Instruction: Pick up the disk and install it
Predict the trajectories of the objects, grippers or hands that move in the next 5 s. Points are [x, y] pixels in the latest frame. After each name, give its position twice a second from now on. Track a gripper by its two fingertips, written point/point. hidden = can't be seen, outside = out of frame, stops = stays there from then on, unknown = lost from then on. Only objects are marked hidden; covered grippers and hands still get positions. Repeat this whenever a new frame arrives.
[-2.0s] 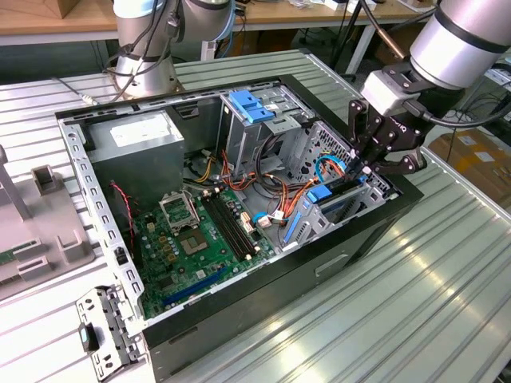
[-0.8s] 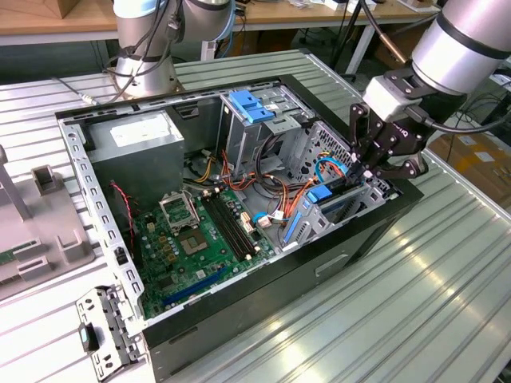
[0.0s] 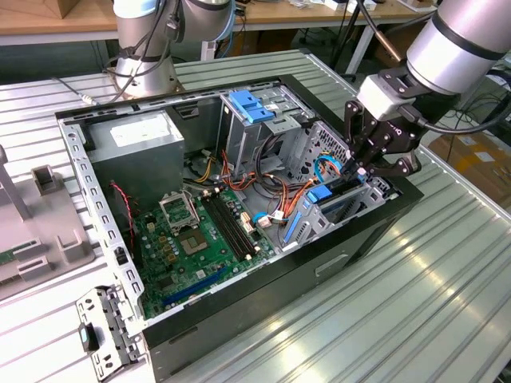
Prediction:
gripper: [350, 172]/[352, 176] [347, 172]/[350, 176] [346, 173]/[349, 177] [343, 173]/[346, 176] [343, 173]/[346, 176] [343, 174]/[346, 177] [343, 175]/[346, 178] [343, 176]/[346, 179] [343, 177]/[346, 180] [343, 177]/[346, 180] [340, 164]/[350, 177]

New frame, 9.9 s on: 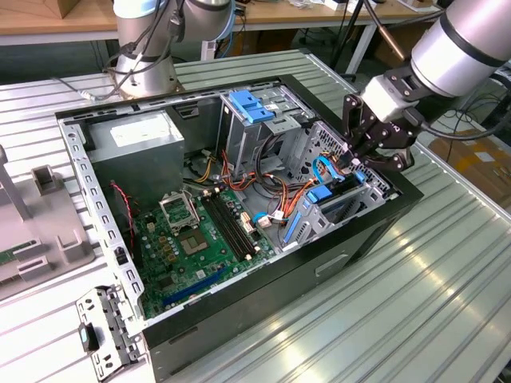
gripper: [344, 164]/[345, 164] [348, 168]/[348, 168] [348, 170]/[348, 170] [347, 171]/[347, 172] [346, 173]/[346, 174] [345, 174]/[345, 175] [345, 175]/[345, 175] [347, 171]/[347, 171] [349, 167]/[349, 167] [352, 164]/[352, 164] [355, 159]/[355, 159]

